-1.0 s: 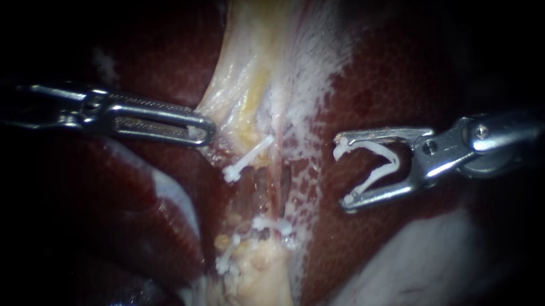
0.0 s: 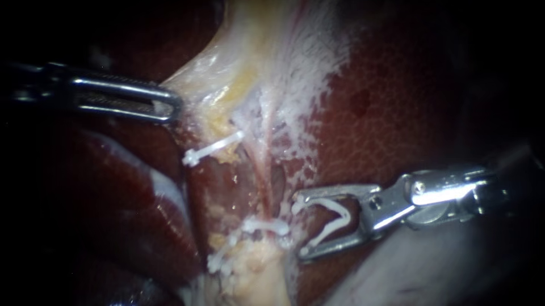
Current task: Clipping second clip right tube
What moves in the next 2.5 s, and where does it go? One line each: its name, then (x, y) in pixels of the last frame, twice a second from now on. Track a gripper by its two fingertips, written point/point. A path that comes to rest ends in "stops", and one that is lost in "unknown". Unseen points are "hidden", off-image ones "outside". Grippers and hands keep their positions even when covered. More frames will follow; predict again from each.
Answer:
white surgical clip: (322, 221) (293, 213) (269, 228) (253, 231) stops
left gripper: (181, 102)/(178, 116) (170, 106)/(166, 120) stops
right gripper: (295, 196)/(301, 256) (270, 192)/(265, 247) (250, 210)/(241, 261) (233, 215)/(225, 258) (230, 223)/(224, 242) (230, 224)/(224, 239)

